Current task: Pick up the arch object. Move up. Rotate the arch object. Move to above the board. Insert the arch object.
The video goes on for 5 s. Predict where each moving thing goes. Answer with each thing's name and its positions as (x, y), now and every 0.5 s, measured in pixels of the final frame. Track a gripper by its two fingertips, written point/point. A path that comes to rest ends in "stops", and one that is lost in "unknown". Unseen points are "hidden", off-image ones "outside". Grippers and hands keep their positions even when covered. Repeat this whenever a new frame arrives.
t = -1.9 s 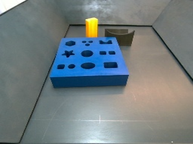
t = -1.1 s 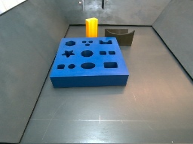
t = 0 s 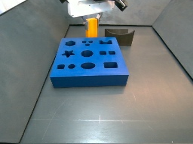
yellow arch block: (92, 29) (92, 29) (93, 29) (93, 22) (88, 15) (80, 9) (77, 3) stops
gripper: (97, 28)/(88, 30) (95, 27)/(89, 29) (97, 27)/(90, 29) (97, 21)/(91, 23) (93, 13)/(86, 15) (84, 4)/(76, 6) outside outside outside outside outside

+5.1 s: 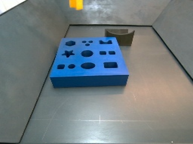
yellow arch block: (76, 2) (76, 2) (76, 2) (76, 2) (76, 2) (76, 2) (76, 2) (76, 2) (76, 5) (76, 8) (77, 16)
gripper: outside outside outside outside outside outside outside outside outside (72, 4)/(81, 4) (73, 14)/(82, 14)

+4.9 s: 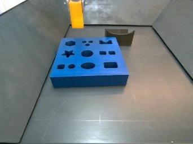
yellow arch block: (77, 14) (77, 22) (80, 31) stops
gripper: (73, 12)/(82, 12) (74, 21)/(82, 21) (71, 27)/(87, 27) (69, 21)/(88, 21) (68, 16)/(88, 14) (68, 17)/(86, 14) (70, 18)/(85, 13) (73, 19)/(82, 12) (76, 19)/(79, 12) (80, 19)/(75, 12) (83, 18)/(72, 13)

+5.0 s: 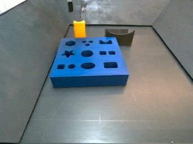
yellow arch block: (80, 31) (80, 31) (80, 31) (80, 31) (80, 31) (78, 31) (80, 29) (85, 19) (87, 8) (89, 3) hidden
gripper: (83, 18)/(72, 13) (86, 17)/(70, 14) (87, 16)/(68, 15) (87, 16)/(68, 16) (87, 24)/(69, 23) (87, 31)/(69, 30) (85, 29)/(77, 29) (90, 19)/(81, 19) (93, 7)/(84, 6) outside outside

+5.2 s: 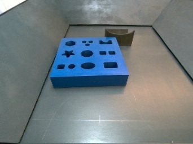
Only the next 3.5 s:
yellow arch block: hidden hidden hidden hidden hidden (99, 12) (104, 21) (110, 28)
gripper: outside outside outside outside outside (107, 9)/(94, 9) (111, 23)/(100, 23) (116, 31)/(107, 31)

